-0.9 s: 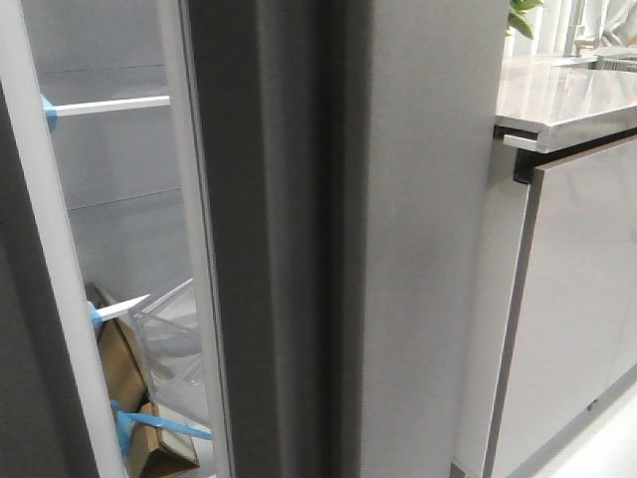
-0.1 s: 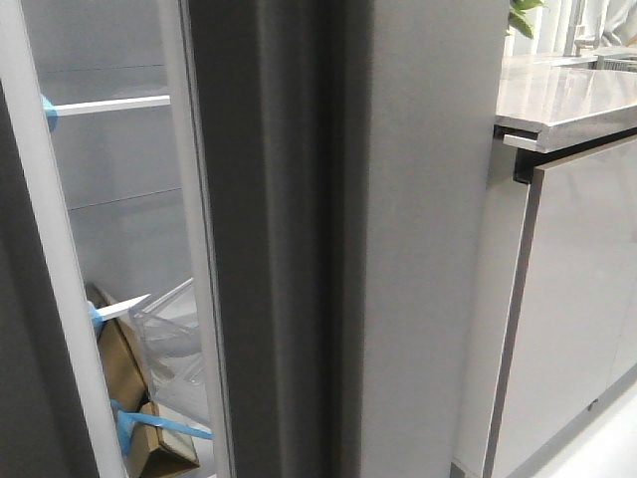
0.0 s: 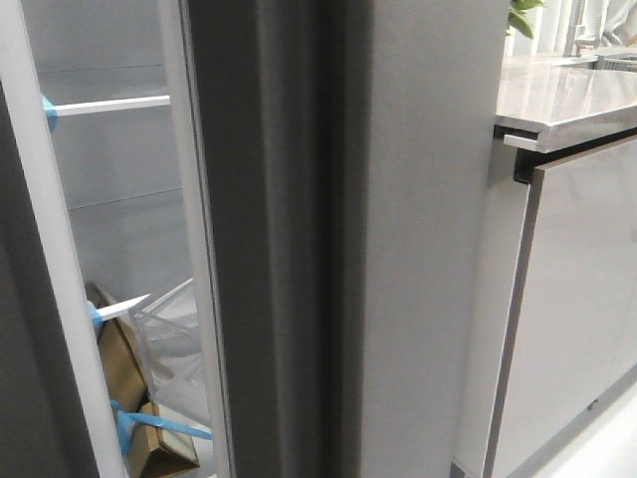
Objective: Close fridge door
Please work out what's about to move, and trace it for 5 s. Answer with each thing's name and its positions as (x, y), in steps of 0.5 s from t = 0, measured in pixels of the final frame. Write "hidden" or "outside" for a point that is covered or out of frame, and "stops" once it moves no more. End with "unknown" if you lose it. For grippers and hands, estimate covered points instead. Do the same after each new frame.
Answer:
dark gray fridge door: (340, 229) (317, 229) (271, 229) (263, 229) stops

